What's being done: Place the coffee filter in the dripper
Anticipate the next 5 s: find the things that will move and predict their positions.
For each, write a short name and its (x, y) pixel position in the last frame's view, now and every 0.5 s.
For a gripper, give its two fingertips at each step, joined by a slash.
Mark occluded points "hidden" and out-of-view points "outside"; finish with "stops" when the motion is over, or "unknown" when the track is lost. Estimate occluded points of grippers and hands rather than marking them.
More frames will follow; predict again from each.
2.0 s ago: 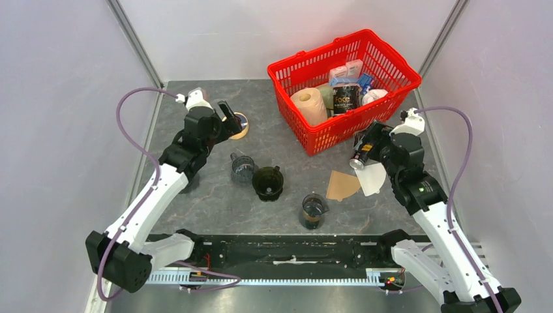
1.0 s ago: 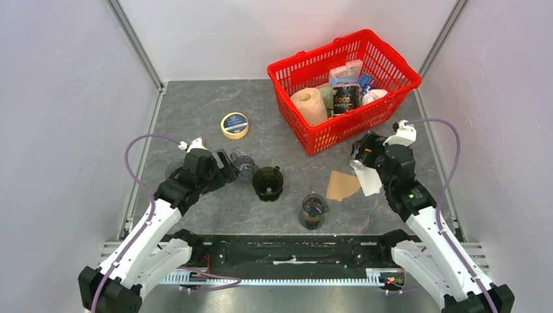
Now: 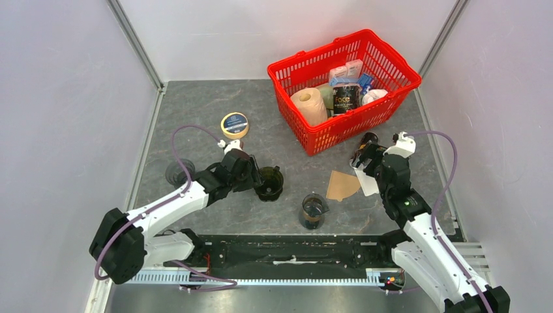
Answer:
dark green coffee dripper: (268, 183) (269, 183) (272, 183) (277, 174) (268, 163) (254, 155) (248, 154) (243, 153) (242, 156) stops
robot's left gripper: (249, 182)/(263, 178) (255, 181)/(262, 179) (258, 183)/(260, 182) (265, 180)/(265, 180) (259, 159)/(259, 159) (236, 156)/(236, 156) (225, 157)/(225, 157) (230, 156)/(230, 156) (230, 159)/(230, 159) stops

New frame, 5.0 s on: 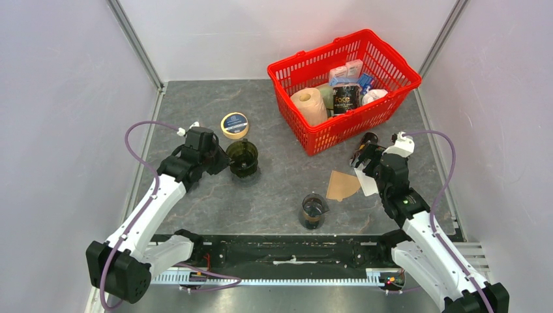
robot's left gripper: (229, 162)/(232, 160) (222, 166)/(238, 154) (212, 142)/(229, 129) (222, 122)/(241, 116) (223, 119)/(244, 118) (224, 121)/(245, 119) (224, 120)/(245, 119) (223, 122)/(245, 120) stops
robot's right gripper: (356, 152)/(379, 160) (356, 152)/(379, 160) (357, 153)/(380, 161) (364, 157)/(388, 168) (372, 173)/(392, 188) (366, 180)/(384, 195) (346, 183)/(365, 195) (338, 183)/(358, 193) (342, 184)/(359, 194) (343, 184)/(357, 191) (346, 184)/(354, 188)

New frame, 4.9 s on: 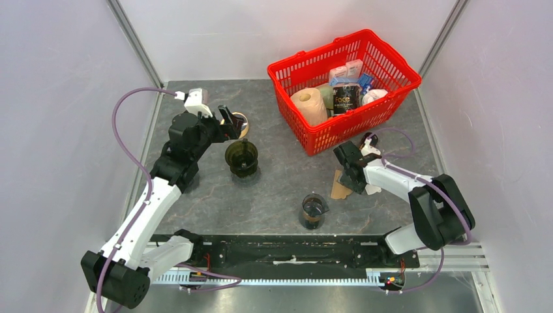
brown paper coffee filter: (343, 184) (340, 185) (334, 175) (317, 167) (311, 157) (310, 152) (308, 148) (305, 149) (304, 152) stops
robot's left gripper: (220, 121)/(242, 119) (220, 121)/(242, 119) (233, 123)/(253, 123) (280, 141)/(290, 150) (299, 149)/(305, 156) (303, 150)/(304, 151) (303, 150)/(303, 150) (298, 152)/(298, 152) (296, 156)/(296, 156) stops
robot's right gripper: (345, 184)/(355, 190) (343, 184)/(347, 186) (335, 175)/(337, 176) (320, 165)/(322, 164) (312, 154)/(314, 154) (310, 153)/(312, 152) (309, 149)/(325, 143) (323, 154)/(343, 151) (316, 169)/(332, 161) (312, 168)/(327, 158) (310, 167)/(324, 157)

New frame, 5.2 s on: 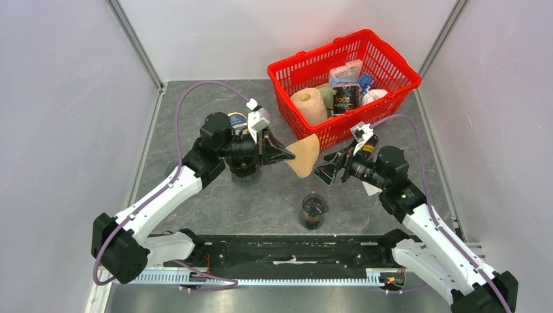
brown paper coffee filter: (303, 156) (304, 155) (304, 156) (305, 159) (305, 160) (305, 159) (304, 155) (303, 150) (312, 135) (306, 135) (299, 130)
robot's left gripper: (295, 155)/(295, 155) (295, 154)/(295, 154) (295, 156)/(295, 156) (295, 158)/(295, 158) (296, 160)/(296, 160) (296, 160)/(296, 160) (296, 160)/(296, 160) (293, 149)/(297, 165) (279, 132)/(293, 144) (285, 134)/(302, 147) (279, 133)/(298, 144)
robot's right gripper: (310, 168)/(323, 158) (312, 170)/(326, 158) (313, 170)/(326, 159) (310, 166)/(322, 154) (305, 166)/(313, 154) (306, 160)/(308, 155) (306, 160)/(306, 160) (308, 153)/(308, 153) (319, 135)/(319, 135) (309, 139)/(309, 139) (300, 138)/(300, 138)

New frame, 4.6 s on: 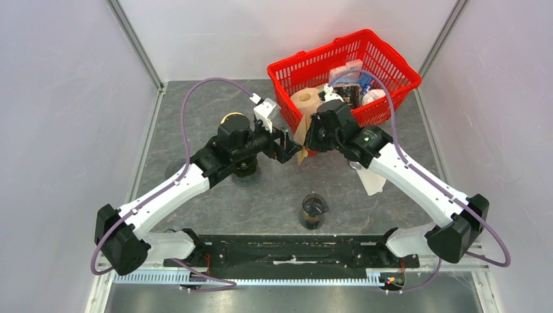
robot's left gripper: (284, 134)/(301, 146) (280, 135)/(298, 146) (273, 132)/(293, 142) (270, 131)/(291, 140) (267, 129)/(288, 136) (270, 129)/(289, 134) (273, 127)/(291, 131) (282, 126)/(293, 129) (284, 127)/(293, 129) (287, 130)/(289, 130) (281, 132)/(282, 132)
robot's right gripper: (304, 141)/(304, 141) (298, 135)/(298, 135) (296, 135)/(296, 135) (294, 135)/(294, 135) (291, 134)/(291, 134) (293, 135)/(293, 135) (293, 136)/(293, 136) (293, 139)/(293, 139) (293, 139)/(293, 139) (294, 136)/(294, 136) (304, 136)/(304, 136)

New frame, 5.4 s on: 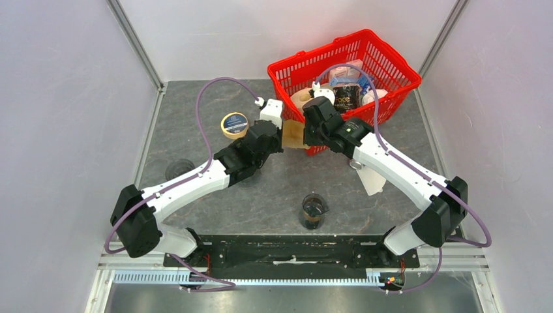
brown paper coffee filter: (294, 135) (294, 136) (293, 137) (294, 136) (294, 136) (290, 137) (270, 137) (248, 141) (245, 146) (244, 149) (240, 151)
robot's left gripper: (280, 132)/(280, 132) (279, 132)/(279, 132) (281, 134)/(281, 134) (281, 135)/(281, 135) (281, 133)/(281, 133) (275, 132)/(275, 132) (254, 136)/(254, 136) (229, 146)/(229, 146) (231, 152)/(231, 152) (230, 155)/(233, 154) (217, 156)/(237, 150)
robot's right gripper: (308, 136)/(308, 136) (309, 136)/(309, 136) (303, 138)/(303, 138) (292, 137)/(306, 136) (299, 134)/(323, 133) (332, 138)/(358, 140) (344, 148)/(369, 152) stops

